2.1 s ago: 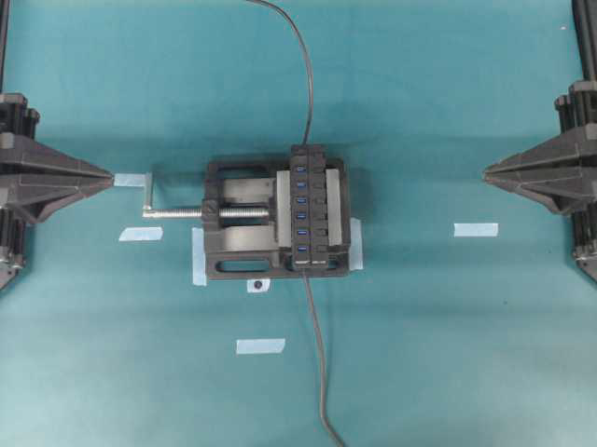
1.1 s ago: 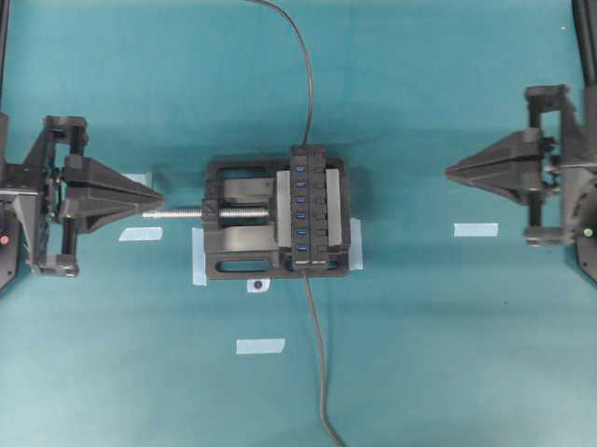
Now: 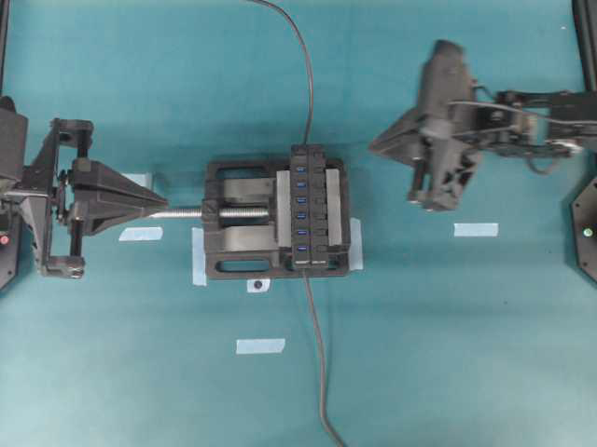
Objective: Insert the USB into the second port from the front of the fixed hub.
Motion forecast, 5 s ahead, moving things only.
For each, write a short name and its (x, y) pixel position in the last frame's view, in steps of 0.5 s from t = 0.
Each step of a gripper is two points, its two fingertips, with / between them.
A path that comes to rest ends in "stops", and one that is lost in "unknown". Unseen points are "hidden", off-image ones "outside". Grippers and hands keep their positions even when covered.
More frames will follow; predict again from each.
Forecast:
robot's right gripper: (365, 147)/(366, 143) (323, 146)/(323, 142) (318, 145)/(319, 141) (306, 145)/(309, 130) (299, 163)/(309, 108) (297, 167)/(306, 113) (292, 166)/(302, 113) (293, 161)/(299, 125) (293, 151)/(294, 144) (292, 151)/(293, 145) (287, 159)/(288, 153)

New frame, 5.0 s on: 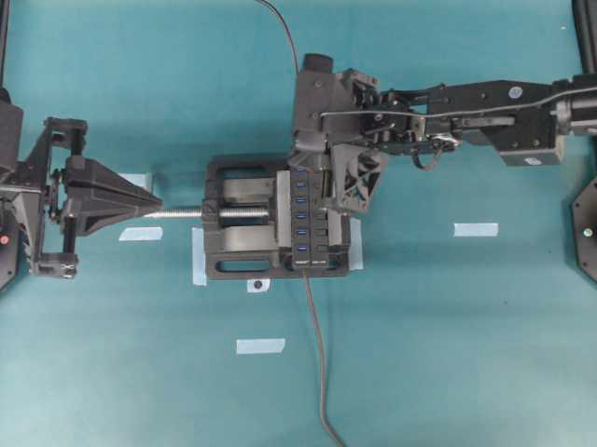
black USB plug with cable: (298, 154) (293, 170) (296, 204) (302, 225) stops
robot's right gripper: (288, 158)/(289, 152) (282, 173)/(283, 167) (287, 209)/(288, 203) (294, 224)/(294, 218) (291, 230)/(292, 224) (294, 225)/(294, 219) (294, 226)/(294, 220) (295, 226)/(296, 221) (298, 227)/(299, 222) stops

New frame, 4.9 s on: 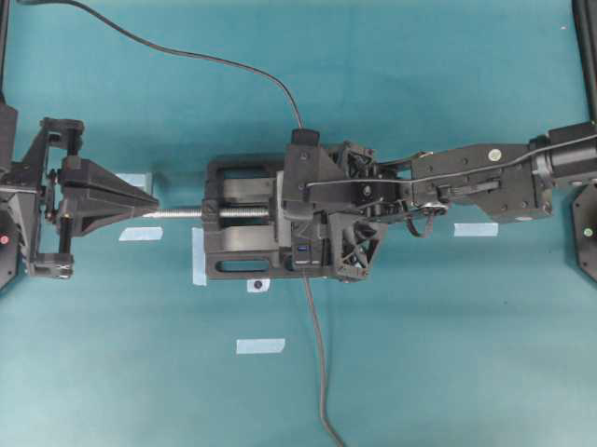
robot's right gripper: (299, 231)/(300, 226) (298, 239)/(300, 218) (293, 256)/(298, 204) (292, 255)/(297, 203) (294, 249)/(299, 197) (304, 243)/(309, 189) (307, 244)/(312, 189) (308, 247)/(313, 192) stops

